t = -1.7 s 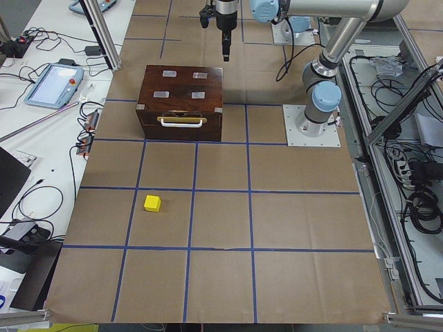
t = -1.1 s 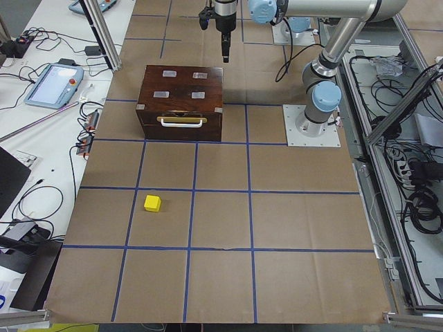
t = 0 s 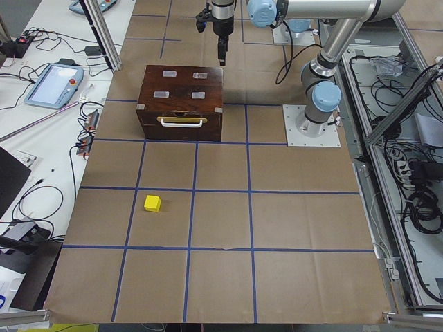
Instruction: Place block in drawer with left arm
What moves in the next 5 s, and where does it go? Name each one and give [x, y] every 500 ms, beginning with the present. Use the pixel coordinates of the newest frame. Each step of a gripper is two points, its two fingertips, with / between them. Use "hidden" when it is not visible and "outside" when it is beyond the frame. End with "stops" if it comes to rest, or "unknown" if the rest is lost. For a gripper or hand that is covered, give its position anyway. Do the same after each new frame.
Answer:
robot's left gripper: [222, 67]/[225, 53] [212, 100]/[215, 83] [190, 138]/[191, 120] [179, 147]/[180, 128] [176, 144]/[177, 125] [175, 141]/[176, 121] [177, 142]/[177, 122] [178, 143]/[178, 123] [178, 144]/[179, 124] [180, 146]/[180, 127] [181, 151]/[182, 132]

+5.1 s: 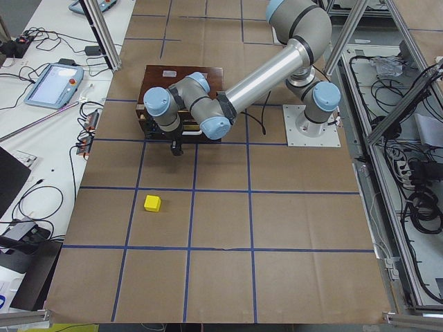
wooden drawer with white handle: [180, 116] [180, 120] [179, 124] [179, 128] [179, 131] [179, 133] stops
robot's left gripper: [181, 152]/[182, 133] [182, 157]/[183, 138] [183, 164]/[184, 144] [183, 169]/[184, 149] [183, 173]/[184, 153] [183, 176]/[184, 156] [182, 178]/[184, 158] [168, 186]/[172, 165] [152, 203]/[157, 182] [150, 212]/[155, 192] [151, 213]/[156, 194]

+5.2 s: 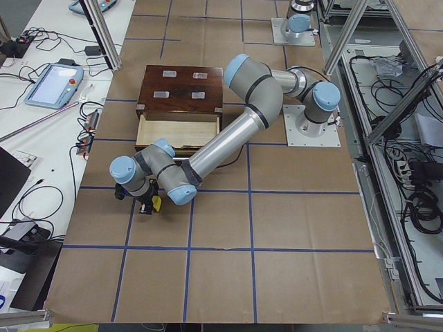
yellow block: [154, 203] [158, 192] [168, 167] [179, 140] [185, 126] [185, 129] [185, 132] stops
robot's left gripper: [154, 210]/[158, 198] [157, 202]/[161, 189] [174, 162]/[178, 150] [188, 133]/[189, 123] [187, 133]/[188, 123] [186, 138]/[187, 128] [186, 140]/[187, 130] [186, 142]/[187, 129] [184, 142]/[185, 125] [183, 134]/[184, 118] [179, 99]/[182, 82]

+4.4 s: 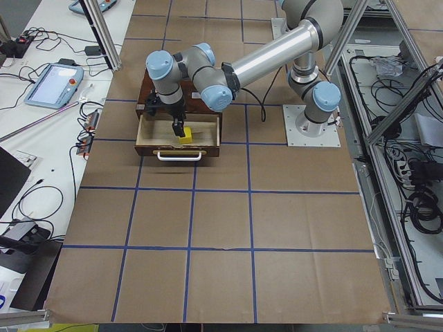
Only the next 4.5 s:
robot's left gripper: [183, 136]/[184, 120] [179, 107]/[182, 90] [189, 66]/[192, 51] [194, 58]/[197, 44] [195, 58]/[199, 44] [201, 60]/[204, 46] [206, 60]/[209, 45] [206, 62]/[209, 48] stops

